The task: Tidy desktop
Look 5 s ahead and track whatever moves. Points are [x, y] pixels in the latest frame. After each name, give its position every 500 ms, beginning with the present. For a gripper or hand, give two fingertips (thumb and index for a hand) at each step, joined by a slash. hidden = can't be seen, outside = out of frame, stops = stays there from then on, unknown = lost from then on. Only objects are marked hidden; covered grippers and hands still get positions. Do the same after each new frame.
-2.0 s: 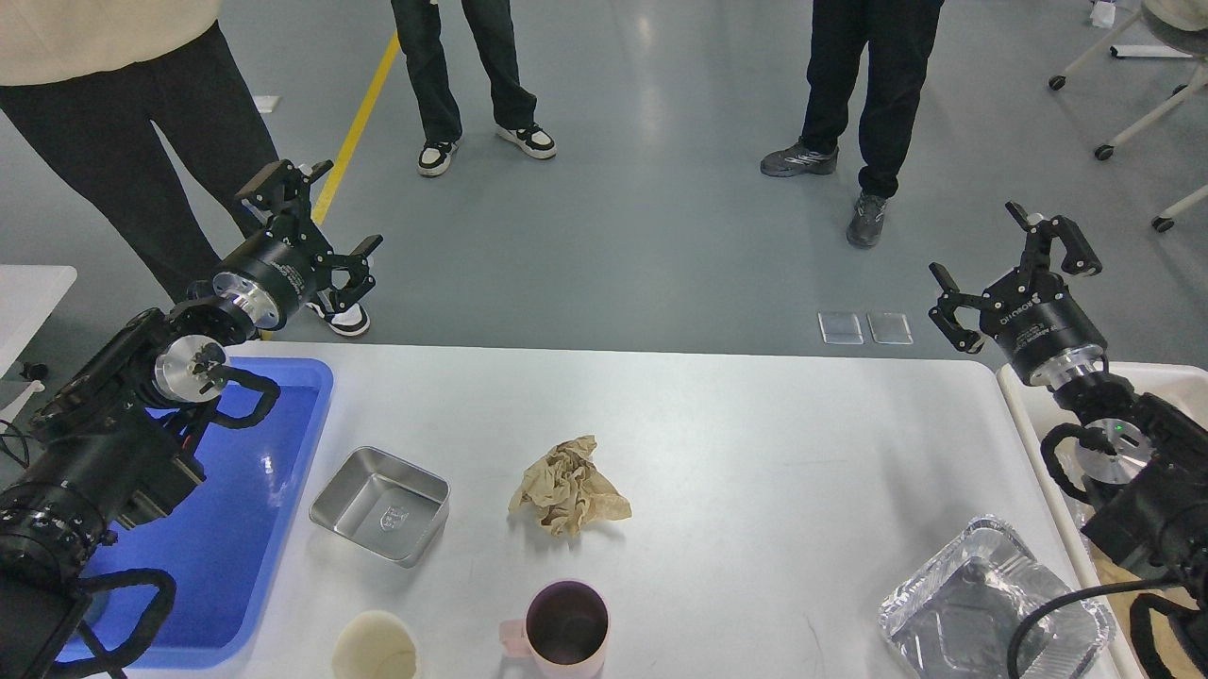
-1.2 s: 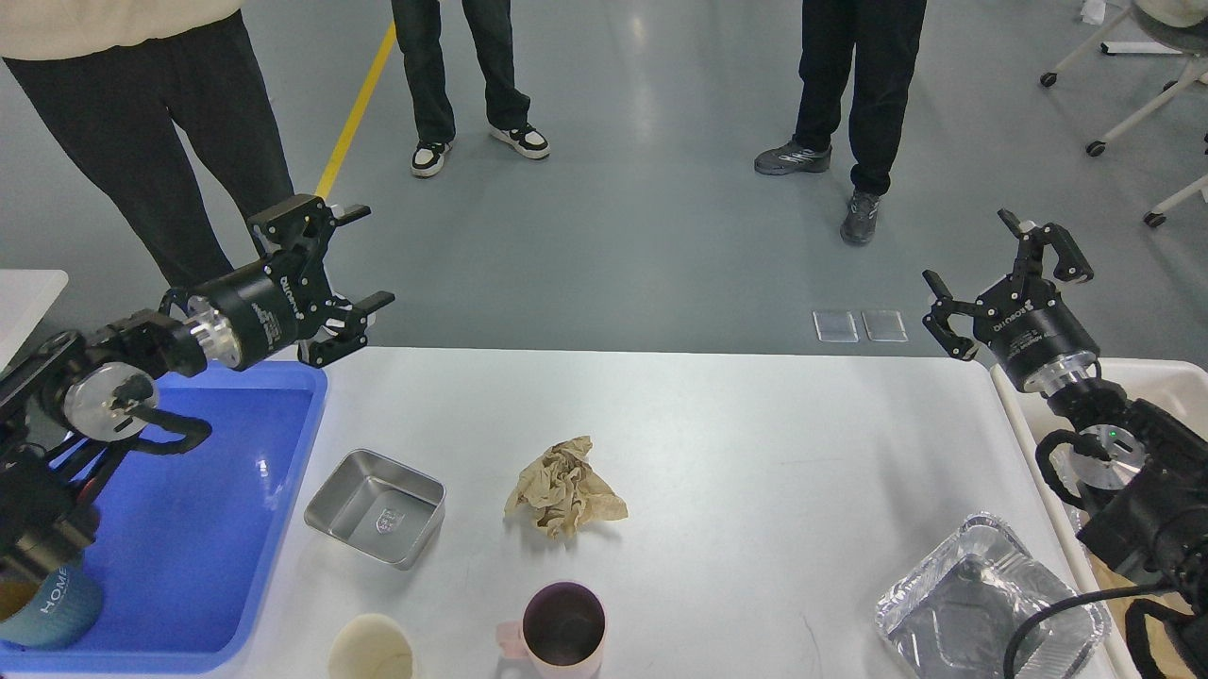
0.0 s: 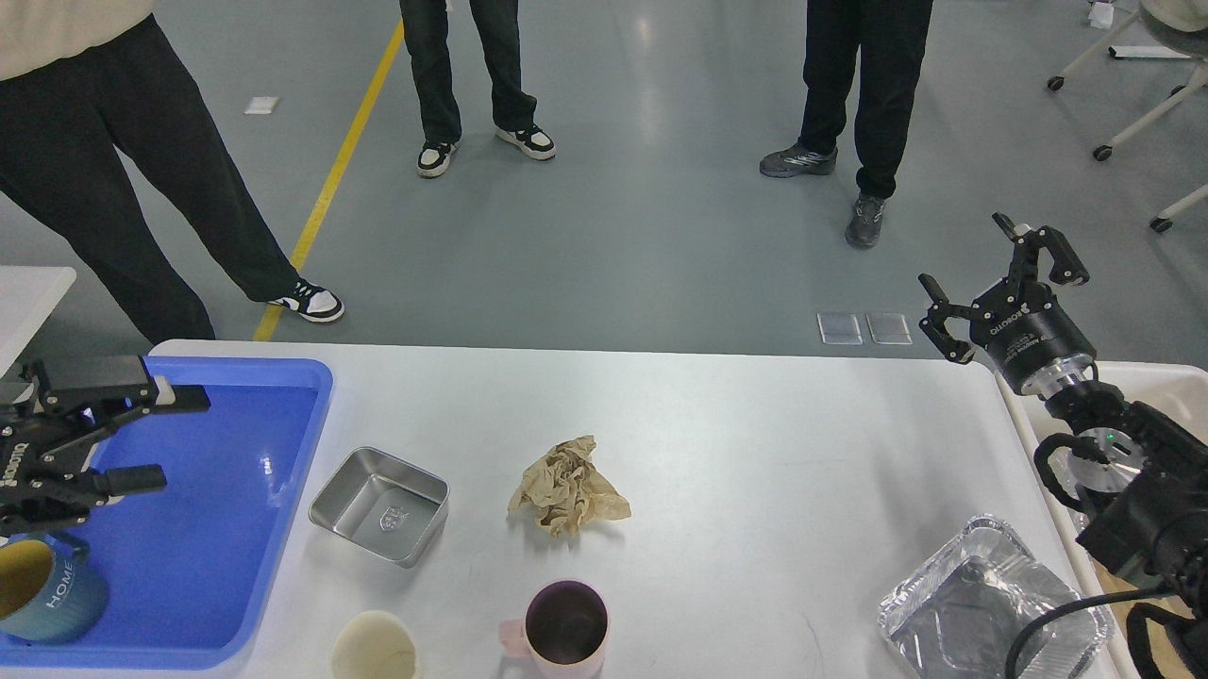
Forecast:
pink mug: [562, 632] [562, 632] [562, 632] [562, 632] [562, 632] [562, 632] [562, 632] [556, 625] [565, 464] [469, 294] [167, 399]
robot's left gripper: [211, 377]/[175, 451] [203, 504]/[131, 546] [272, 510]/[198, 538] [493, 520]/[425, 528] [547, 577]/[479, 565] [573, 611]/[519, 593] [556, 613]/[525, 600] [525, 596]/[525, 596] [546, 501]/[546, 501] [450, 267]/[450, 267] [124, 387]/[124, 387]

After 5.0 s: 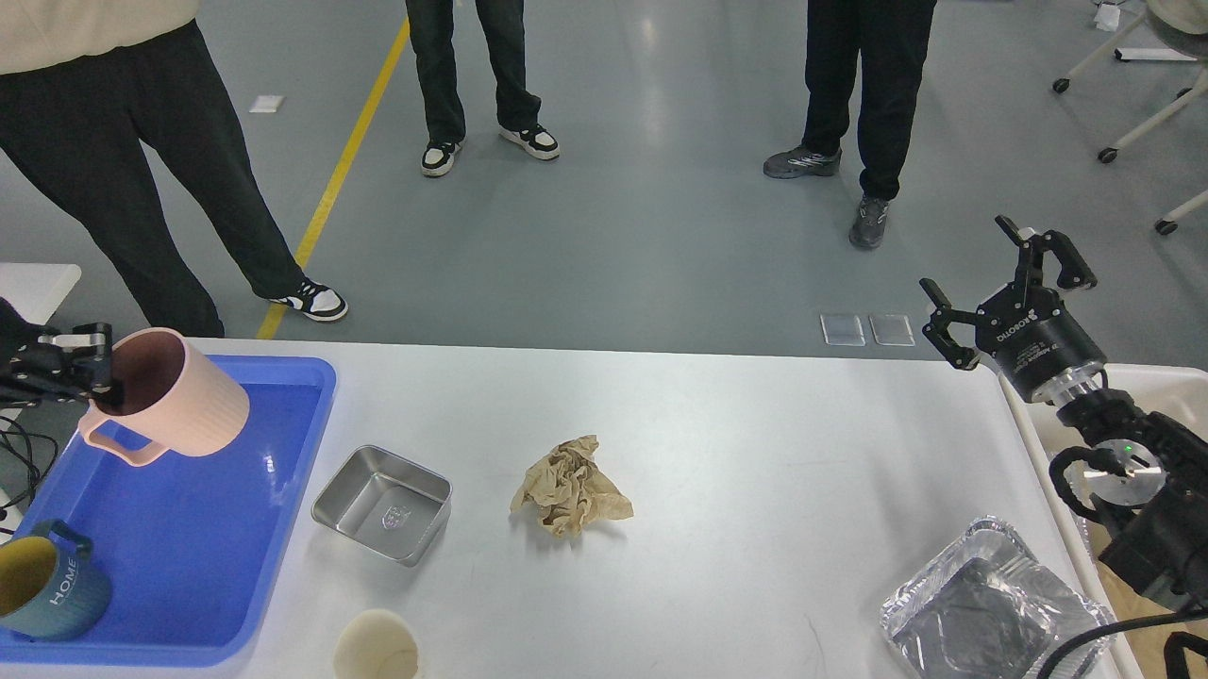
pink mug: [168, 396] [141, 477] [147, 559] [156, 581] stops
robot's left gripper: [130, 383]/[130, 383] [84, 488]/[84, 488] [86, 566]/[86, 566] [133, 557]/[58, 609] [174, 417]/[111, 476] [375, 285]/[338, 348] [498, 202]/[510, 286] [456, 209]/[476, 293] [248, 266]/[224, 360] [97, 261]/[93, 345] [108, 361]/[97, 443]
robot's right gripper: [990, 212]/[922, 270] [994, 227]/[927, 284] [994, 232]/[927, 288] [994, 233]/[928, 289] [991, 230]/[924, 286] [989, 229]/[922, 286] [995, 229]/[928, 285] [998, 228]/[931, 285] [996, 228]/[929, 285] [994, 230]/[927, 287] [991, 244]/[925, 300]

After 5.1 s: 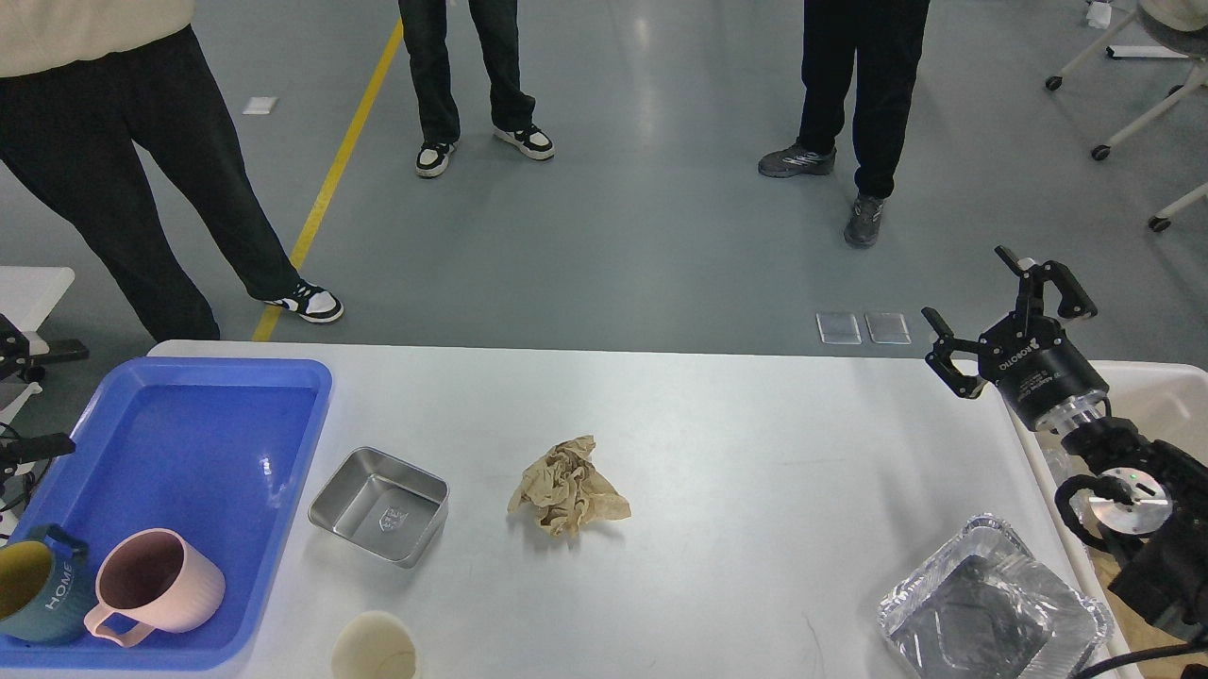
human hand on the right: outside outside outside [78, 98]/[95, 121] [135, 109]/[151, 126] [184, 81]/[197, 96] [211, 72]/[221, 87] stops
robot's left gripper: [94, 354]/[80, 438] [19, 304]/outside [52, 336]/[16, 432] [181, 362]/[143, 444] [381, 346]/[337, 410] [451, 389]/[392, 440] [422, 404]/[362, 446] [381, 435]/[320, 474] [361, 500]/[295, 534] [390, 530]/[339, 563] [366, 549]/[345, 564]
robot's right gripper: [990, 243]/[924, 299] [979, 251]/[917, 308] [980, 256]/[919, 313] [968, 256]/[908, 314] [967, 265]/[910, 324] [962, 270]/[906, 330] [961, 277]/[905, 337] stops

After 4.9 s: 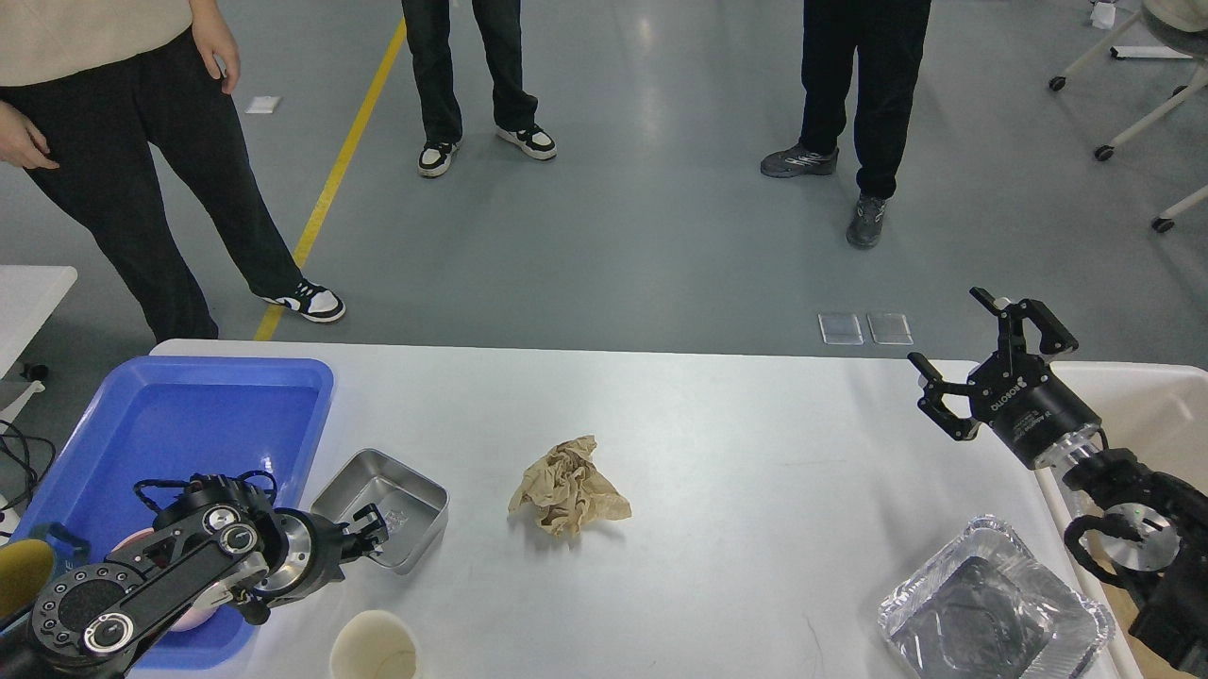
small steel container: [379, 509] [388, 514] [375, 378] [201, 248] [82, 303] [68, 359] [105, 386] [137, 414] [168, 426] stops
human hand on the left: [49, 151]/[58, 166] [47, 149]/[57, 164] [46, 149]/[55, 164] [49, 147]/[58, 162] [42, 149]/[52, 164] [42, 151]/[51, 164] [43, 150]/[53, 165] [43, 152]/[53, 166] [39, 151]/[49, 166] [20, 153]/[27, 167] outside
human hand on the right: [217, 77]/[226, 92] [217, 77]/[226, 92] [215, 77]/[223, 92] [218, 76]/[226, 92] [214, 77]/[223, 92] [212, 79]/[221, 94] [215, 80]/[223, 95] [215, 81]/[223, 96] [213, 81]/[223, 96] [220, 74]/[229, 87] [199, 30]/[204, 38]
robot's left gripper: [368, 550]/[344, 567] [354, 549]/[354, 549] [351, 426]/[351, 426] [145, 264]/[145, 264] [31, 335]/[31, 335] [23, 395]/[23, 395] [101, 414]/[101, 414] [118, 447]/[106, 462] [154, 448]/[129, 482] [160, 440]/[116, 504] [154, 438]/[110, 504]

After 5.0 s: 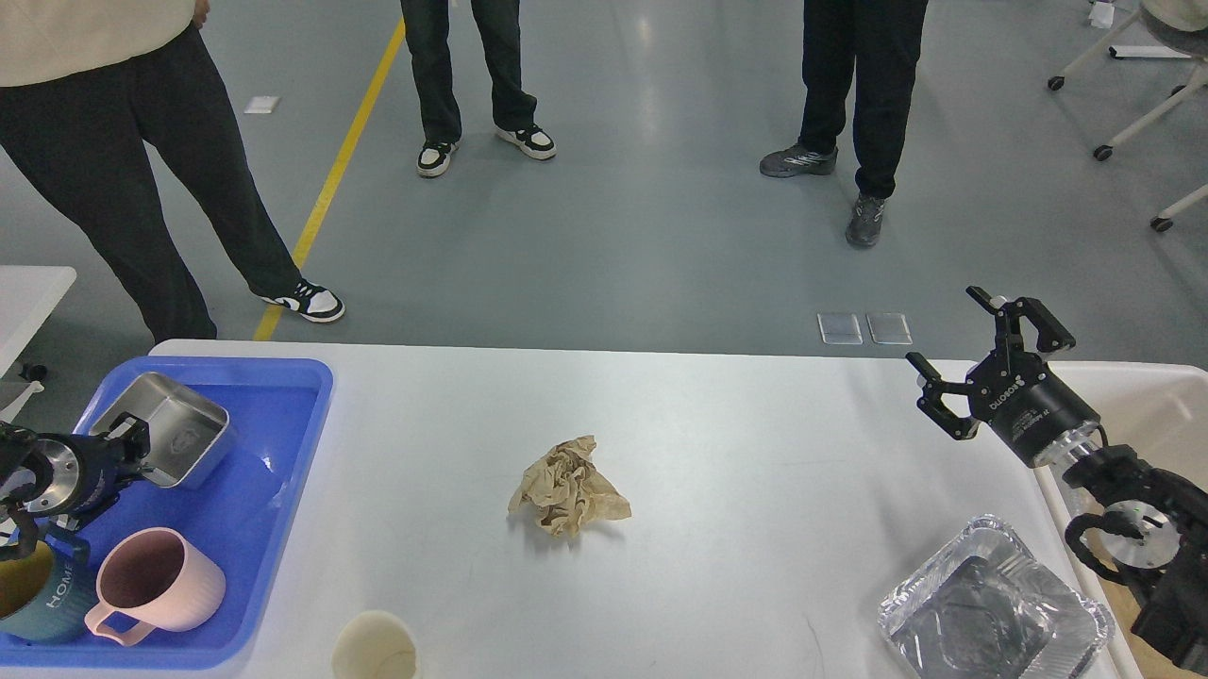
robot's left gripper: [154, 438]/[110, 504] [150, 433]/[106, 499] [150, 429]/[108, 495] [151, 426]/[109, 491] [151, 420]/[109, 485] [165, 348]/[128, 417] [169, 226]/[119, 291] [292, 174]/[270, 246] [321, 171]/[354, 245] [391, 206]/[432, 274] [391, 221]/[433, 287]
robot's right gripper: [961, 283]/[907, 343] [961, 282]/[907, 342] [961, 280]/[907, 340] [961, 278]/[907, 338] [961, 278]/[907, 338] [962, 276]/[908, 336] [963, 276]/[909, 336] [971, 274]/[916, 335] [980, 272]/[924, 333] [996, 268]/[936, 327] [985, 274]/[947, 342]

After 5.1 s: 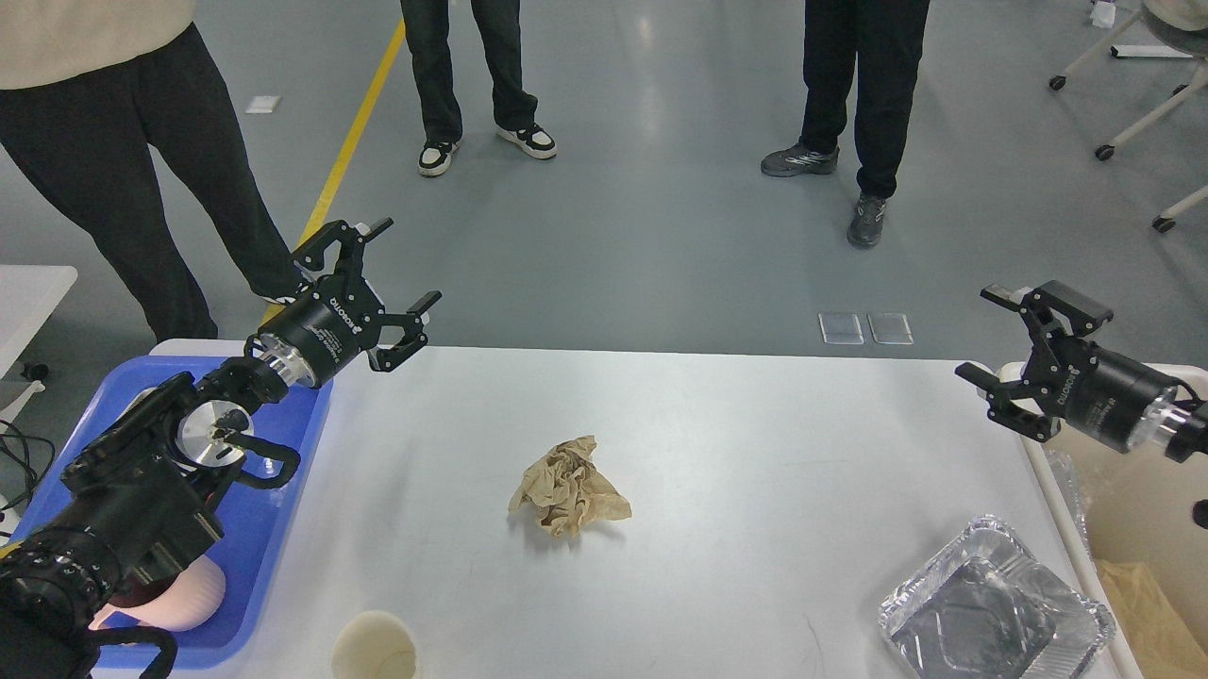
aluminium foil tray: [993, 611] [993, 611] [993, 611] [993, 611] [993, 611] [995, 612] [979, 595] [967, 519] [965, 447] [928, 298] [806, 319]
robot's left gripper: [400, 226]/[442, 291] [426, 246]/[469, 309] [426, 252]/[470, 314] [416, 270]/[461, 331] [403, 297]/[446, 357] [391, 310]/[436, 369] [381, 308]/[425, 366] [379, 303]/[424, 361] [376, 294]/[422, 353] [351, 275]/[399, 334] [282, 242]/[327, 307]
robot's right gripper: [973, 299]/[963, 368] [1135, 440]/[1203, 481] outside [1129, 536]/outside [1017, 577]/[1089, 569] [1009, 573]/[1049, 565] [1025, 574]/[1025, 574] [999, 531]/[999, 531] [1024, 434]/[1024, 434] [987, 255]/[987, 255] [876, 298]/[876, 298]

